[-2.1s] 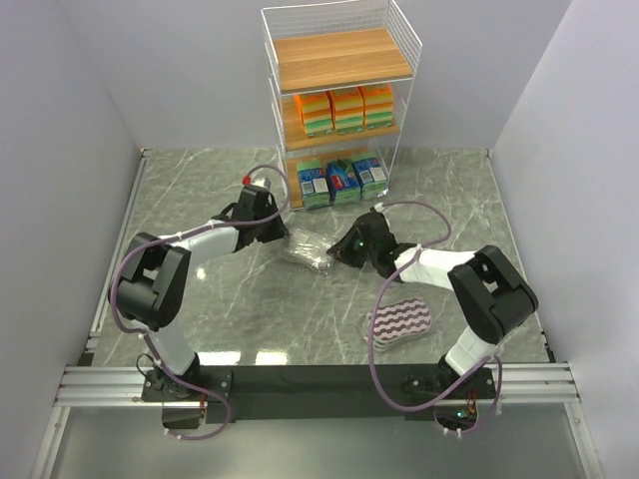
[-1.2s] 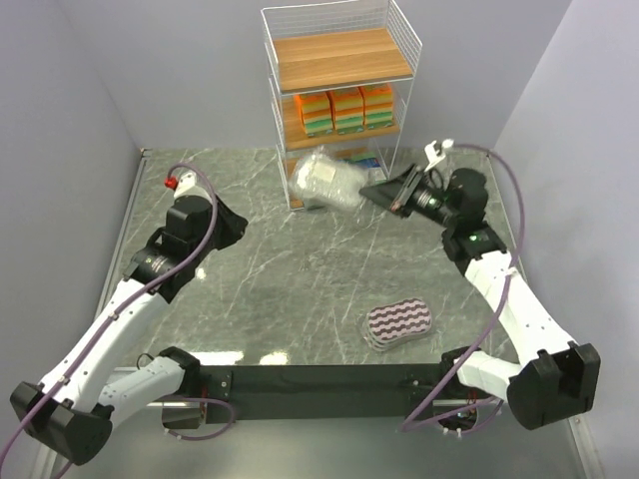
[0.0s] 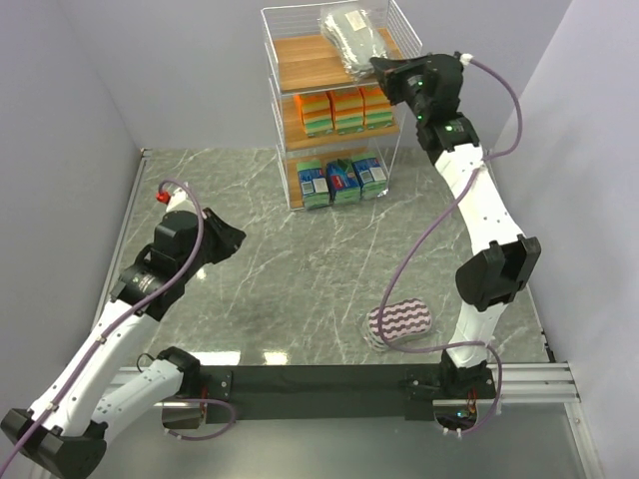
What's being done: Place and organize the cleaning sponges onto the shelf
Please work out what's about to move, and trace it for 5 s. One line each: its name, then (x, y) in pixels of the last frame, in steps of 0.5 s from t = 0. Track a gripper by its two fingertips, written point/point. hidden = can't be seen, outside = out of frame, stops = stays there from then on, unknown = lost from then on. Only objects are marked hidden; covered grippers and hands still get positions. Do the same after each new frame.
pink zigzag sponge pack: (397, 322) (397, 322) (397, 322) (397, 322) (397, 322) (397, 322) (397, 322) (397, 322) (389, 315) (373, 307) (357, 299)
robot's left gripper: (239, 235)/(243, 232) (239, 239)/(244, 237) (240, 239)/(245, 237) (241, 240)/(245, 238) (247, 243)/(258, 237) (276, 239)/(279, 238) (300, 231)/(300, 231) (344, 246)/(344, 246) (379, 289)/(379, 289) (349, 303)/(350, 303) (329, 295)/(329, 295)
robot's right gripper: (373, 61)/(373, 61) (378, 56)/(378, 56) (378, 56)/(379, 64) (385, 39)/(387, 71) (388, 129)/(407, 151) (405, 254)/(431, 272) (403, 297)/(430, 317) (397, 319)/(427, 338) (394, 310)/(419, 330) (375, 290)/(401, 304) (331, 264)/(357, 270)

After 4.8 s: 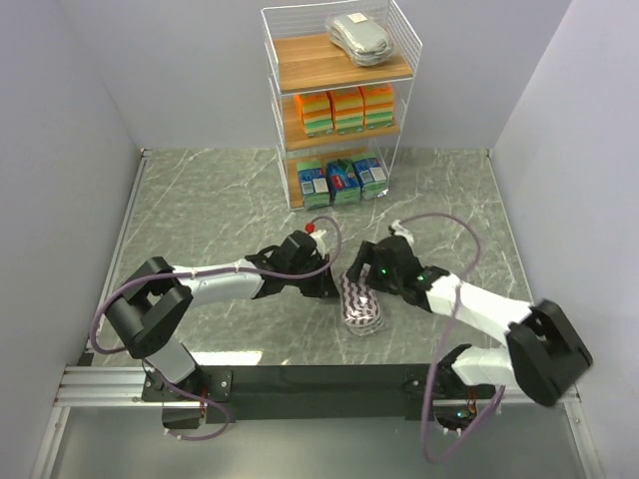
pink zigzag sponge pack: (360, 301) (352, 294) (353, 294) (340, 281) (326, 267) (330, 261) stops
robot's left gripper: (338, 295)/(338, 295) (321, 290)/(322, 290) (333, 311)/(333, 311) (329, 305)/(329, 305) (312, 279)/(313, 279) (314, 276)/(314, 276) (309, 263)/(309, 263) (319, 247)/(319, 247) (331, 252)/(331, 252) stops
robot's right gripper: (348, 273)/(374, 282) (333, 252)/(361, 257) (384, 276)/(384, 276) (360, 282)/(360, 282) (326, 242)/(333, 244) (355, 231)/(382, 242) (352, 267)/(376, 282) (341, 269)/(360, 282) (341, 268)/(357, 279) (343, 262)/(362, 275) (345, 262)/(359, 273)

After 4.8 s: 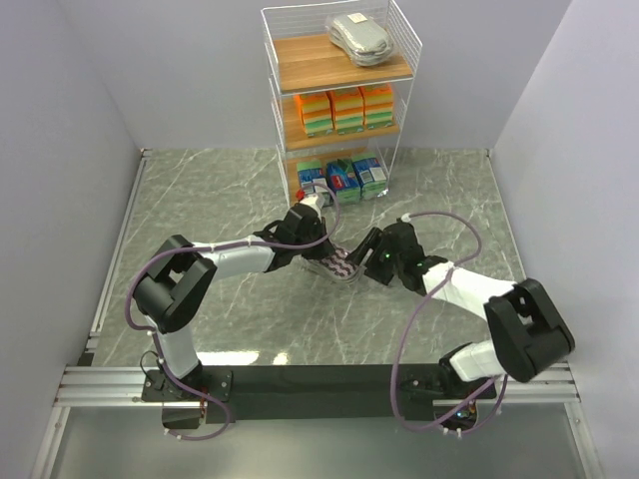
pink zigzag sponge pack: (332, 262) (328, 260) (339, 247) (341, 169) (334, 76) (316, 34) (312, 31) (314, 36) (309, 46) stops
robot's left gripper: (334, 251)/(334, 251) (332, 252)/(332, 252) (313, 248)/(313, 248) (260, 214)/(260, 214) (257, 230)/(257, 230) (253, 236)/(253, 236) (250, 241)/(250, 241) (249, 241)/(249, 241) (247, 243)/(247, 243) (247, 242)/(248, 242) (241, 239)/(273, 230)
robot's right gripper: (347, 258)/(364, 271) (348, 264)/(349, 265) (361, 263)/(361, 263) (369, 194)/(369, 194) (366, 85)/(366, 85) (323, 54)/(323, 54) (325, 53)/(325, 53) (323, 58)/(323, 63) (323, 48)/(323, 70) (341, 54)/(343, 83) (349, 194)/(369, 204)

